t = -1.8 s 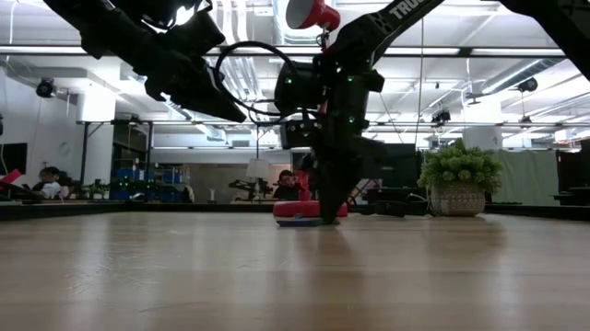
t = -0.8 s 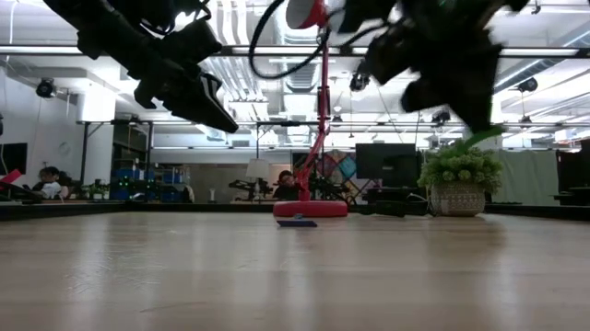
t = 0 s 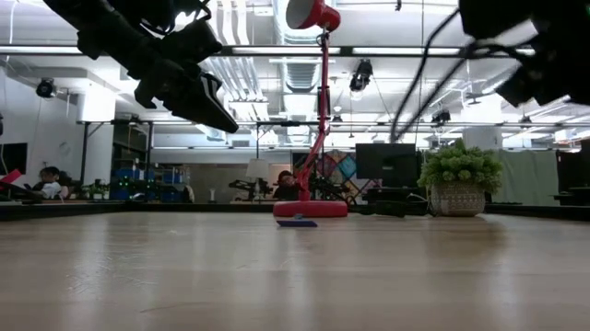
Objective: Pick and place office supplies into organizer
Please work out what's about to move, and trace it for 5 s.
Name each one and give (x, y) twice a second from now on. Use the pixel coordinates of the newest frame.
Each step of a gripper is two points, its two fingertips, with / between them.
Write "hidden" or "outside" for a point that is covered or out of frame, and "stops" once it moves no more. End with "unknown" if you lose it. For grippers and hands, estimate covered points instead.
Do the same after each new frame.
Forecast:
flat dark blue sticky note pad: (297, 223) (297, 223) (297, 223) (297, 223) (297, 223) (297, 223) (298, 223) (299, 223) (304, 223) (345, 197) (459, 145)
robot's left gripper: (240, 130)/(239, 130) (240, 129)/(239, 130) (240, 129)/(239, 130) (241, 128)/(240, 128) (241, 127)/(240, 128) (226, 125)/(225, 125) (221, 128)/(221, 128) stops
robot's right gripper: outside outside outside outside (341, 120)/(338, 128) (295, 200)/(294, 199) (295, 233)/(295, 232) (309, 238)/(307, 237) (311, 239)/(310, 239) (342, 209)/(341, 210) (446, 139)/(444, 143)

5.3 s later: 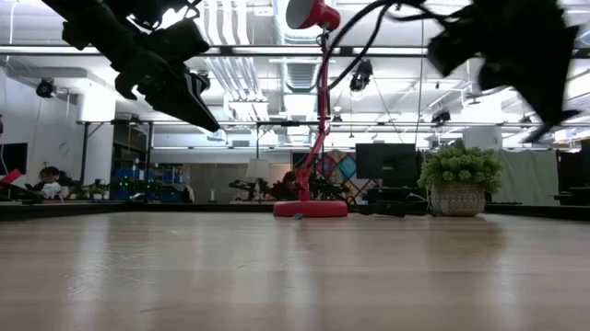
robot's left gripper: (220, 129)/(219, 129) (220, 129)/(219, 129) (220, 128)/(220, 128) (220, 129)/(219, 129) (222, 127)/(221, 127) (222, 126)/(221, 127) (220, 129)/(219, 129) (215, 129)/(214, 129) (207, 126)/(206, 126) stops
robot's right gripper: (554, 122)/(550, 124) outside outside outside outside/(583, 166) (379, 130)/(374, 134) (324, 155)/(319, 156) (313, 197)/(303, 194) (302, 200)/(290, 196) (306, 218)/(292, 213) (308, 220)/(294, 216)

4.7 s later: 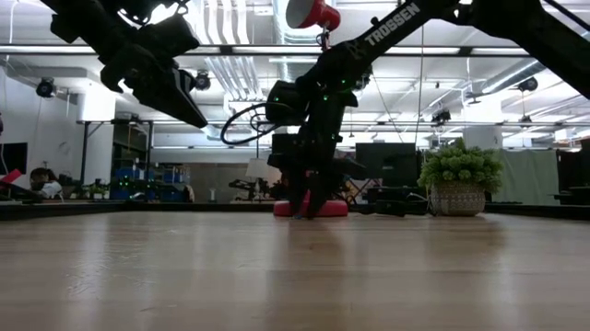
small light blue clip: (299, 216) (301, 217) (303, 217) (301, 217) (301, 217) (301, 217) (309, 216) (345, 188) hidden hidden hidden
robot's right gripper: (306, 220)/(291, 215) (309, 220)/(298, 217) (308, 220)/(300, 218) (301, 218)/(296, 217) (301, 218)/(296, 217) (301, 218)/(298, 217) (307, 217)/(305, 217) (335, 193)/(334, 194) (424, 146)/(422, 149) (551, 144)/(548, 146) outside

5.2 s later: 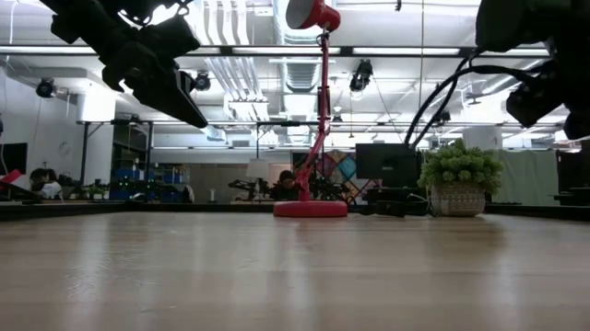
robot's left gripper: (208, 125)/(207, 125) (208, 125)/(207, 125) (215, 117)/(214, 117) (230, 97)/(229, 97) (246, 62)/(246, 61) (202, 52)/(202, 51) (140, 78)/(139, 77) (139, 77)/(137, 76) (142, 91)/(140, 91) (144, 103)/(142, 103) (144, 110)/(142, 109)
robot's right gripper: outside outside (431, 137)/(427, 142) (399, 68)/(399, 69) (450, 76)/(450, 76) (464, 80)/(464, 80) (464, 84)/(464, 84) stops

